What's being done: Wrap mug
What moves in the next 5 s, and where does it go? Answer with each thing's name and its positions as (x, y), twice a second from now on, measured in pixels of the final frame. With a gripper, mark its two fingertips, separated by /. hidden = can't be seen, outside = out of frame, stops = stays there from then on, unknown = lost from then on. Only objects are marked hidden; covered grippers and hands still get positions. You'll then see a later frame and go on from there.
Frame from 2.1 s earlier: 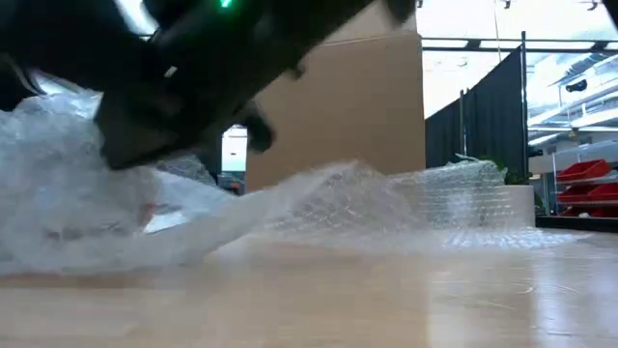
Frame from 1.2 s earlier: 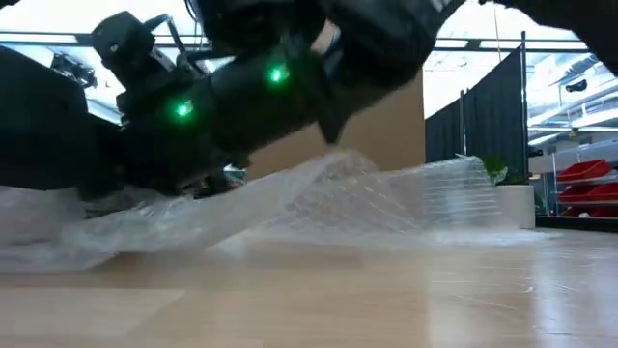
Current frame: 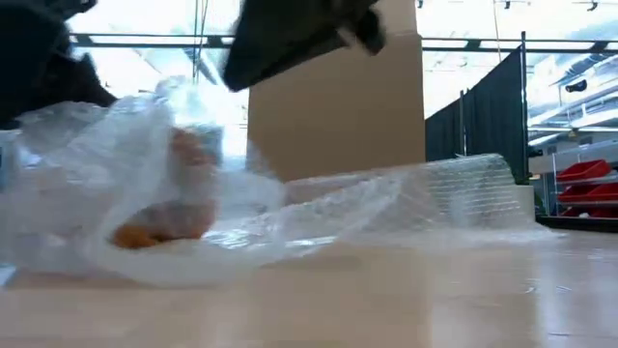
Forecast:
terracotta mug: (130, 189) (186, 199) (162, 201) (153, 200) (156, 197) (159, 194) (155, 192) (151, 191) (146, 190) (134, 190) (122, 191)
clear bubble wrap sheet: (227, 198) (277, 195) (283, 200) (275, 198) (273, 195) (271, 192) (265, 193) (259, 195) (252, 198) (244, 201) (236, 204)
left gripper: (126, 133)/(140, 122) (181, 137)/(201, 121) (190, 138)/(211, 123) (177, 135)/(199, 117) (167, 131)/(193, 113) (157, 128)/(187, 109) (149, 125)/(182, 106) (143, 122)/(178, 102) (137, 119)/(175, 99) (142, 119)/(182, 101) (146, 118)/(187, 99)
right gripper: (232, 90)/(224, 77) (270, 80)/(259, 62) (245, 228)/(233, 208) (263, 205)/(250, 192) (274, 174)/(264, 162) (285, 143)/(277, 132) (299, 138)/(292, 125) (314, 138)/(307, 125) (328, 138)/(321, 124) (265, 191)/(258, 177) (198, 230)/(191, 217)

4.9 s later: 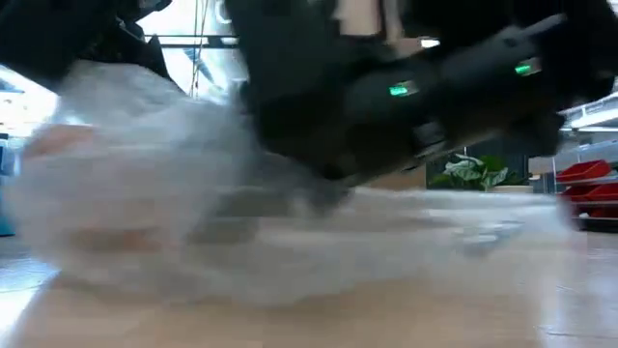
terracotta mug: (124, 191) (118, 191) (118, 191) (119, 188) (114, 183) (95, 180) (80, 177) (84, 179) (85, 182) (81, 184) (80, 180)
clear bubble wrap sheet: (237, 203) (232, 208) (233, 209) (237, 214) (236, 218) (231, 223) (226, 227) (224, 227) (222, 214) (218, 205) (212, 218)
left gripper: (150, 120)/(191, 102) (130, 108)/(172, 87) (120, 102)/(158, 82) (116, 98)/(155, 79) (117, 98)/(157, 79) (125, 104)/(162, 87) (130, 108)/(166, 93) outside outside outside outside
right gripper: (198, 244)/(191, 230) (198, 175)/(189, 162) (314, 195)/(303, 183) (267, 235)/(251, 215) (155, 184)/(148, 149) (98, 246)/(106, 192) (56, 295)/(74, 227) (69, 295)/(82, 227) (66, 254)/(86, 216) (44, 199)/(82, 200) (93, 195)/(113, 184)

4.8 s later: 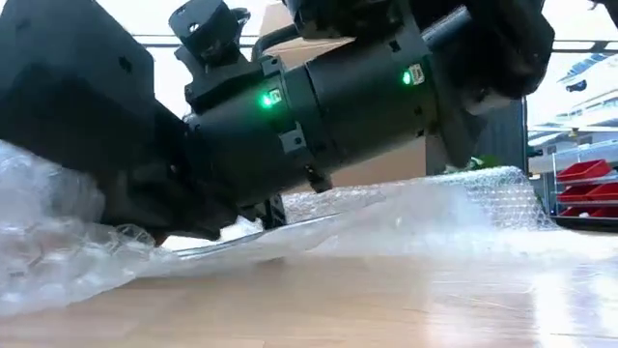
terracotta mug: (77, 181) (83, 179) (83, 179) (83, 179) (80, 178) (62, 179) (15, 189) hidden hidden (145, 77) (263, 114)
clear bubble wrap sheet: (212, 222) (212, 213) (212, 210) (212, 210) (215, 216) (228, 205) (272, 158) (267, 150) (203, 150) (232, 130) (227, 135)
right gripper: (39, 208)/(77, 203) (174, 176)/(166, 155) (180, 148)/(169, 133) (149, 151)/(138, 138) (95, 188)/(103, 176) (36, 194)/(76, 196) (21, 164)/(94, 177) (13, 185)/(170, 198) (31, 191)/(224, 244) (87, 189)/(232, 240) (208, 184)/(304, 232)

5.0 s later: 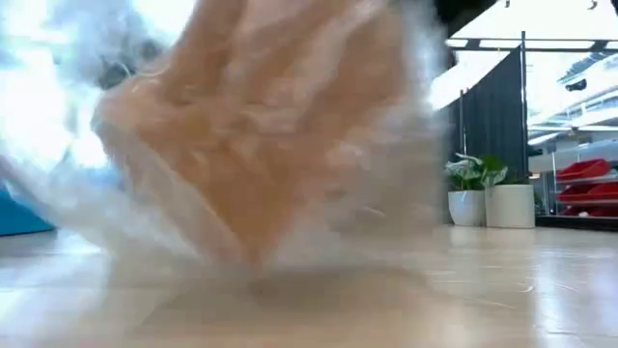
terracotta mug: (263, 114) (203, 102) (193, 85) (195, 101) (197, 118) (201, 128) (214, 114) (197, 111) (179, 108) (164, 111) (165, 118)
clear bubble wrap sheet: (227, 135) (212, 130) (237, 140) (247, 147) (257, 154) (266, 156) (270, 140) (254, 138) (237, 135) (230, 133) (248, 131)
right gripper: (208, 184)/(304, 232) (232, 159)/(314, 213) (241, 184)/(333, 222) (252, 189)/(349, 224) (262, 194)/(364, 226) (265, 199)/(369, 230) (237, 203)/(333, 244) (225, 199)/(348, 246) (214, 194)/(363, 248) (212, 193)/(373, 249) (224, 197)/(372, 252)

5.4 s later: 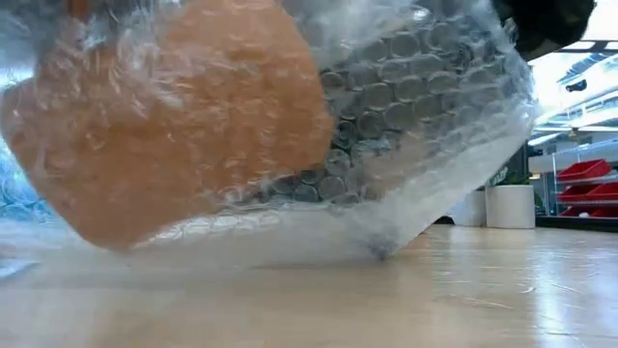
terracotta mug: (174, 120) (193, 143) (212, 150) (243, 159) (309, 174) (310, 174) (311, 171) (311, 166) (311, 161) stops
clear bubble wrap sheet: (256, 133) (285, 143) (293, 150) (302, 157) (314, 164) (314, 164) (314, 164) (316, 165) (318, 166) stops
left gripper: (130, 8)/(111, 17) (151, 6)/(140, 21) (195, 9)/(180, 26) (251, 18)/(233, 34) (335, 45)/(314, 53) (335, 47)/(314, 54) (335, 48)/(314, 56) (337, 50)/(314, 58) stops
right gripper: (230, 203)/(384, 255) (241, 228)/(372, 232) (314, 155)/(393, 162) (377, 85)/(415, 94) (396, 39)/(435, 43) outside (455, 135)/(499, 149) (463, 157)/(506, 167) (470, 180)/(514, 186) (473, 183)/(517, 188) (462, 188)/(514, 204)

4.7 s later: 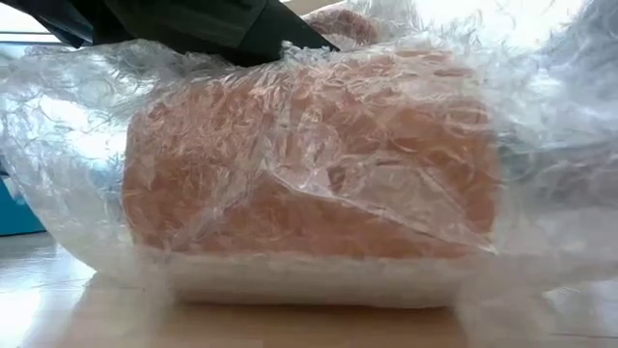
terracotta mug: (311, 159) (311, 162) (312, 160) (312, 158) (313, 157) (308, 159) (305, 159) (305, 159) (301, 157) (294, 154) (290, 153)
clear bubble wrap sheet: (319, 166) (321, 172) (323, 169) (325, 166) (326, 166) (322, 171) (321, 164) (322, 163) (318, 162) (309, 162) (304, 162)
right gripper: (473, 179)/(517, 184) (454, 193)/(512, 217) (461, 190)/(514, 208) (469, 186)/(515, 199) (468, 198)/(517, 208) (460, 171)/(514, 193) (460, 153)/(510, 173) (476, 171)/(528, 194) (471, 168)/(521, 190) (451, 151)/(497, 168) (439, 140)/(483, 155)

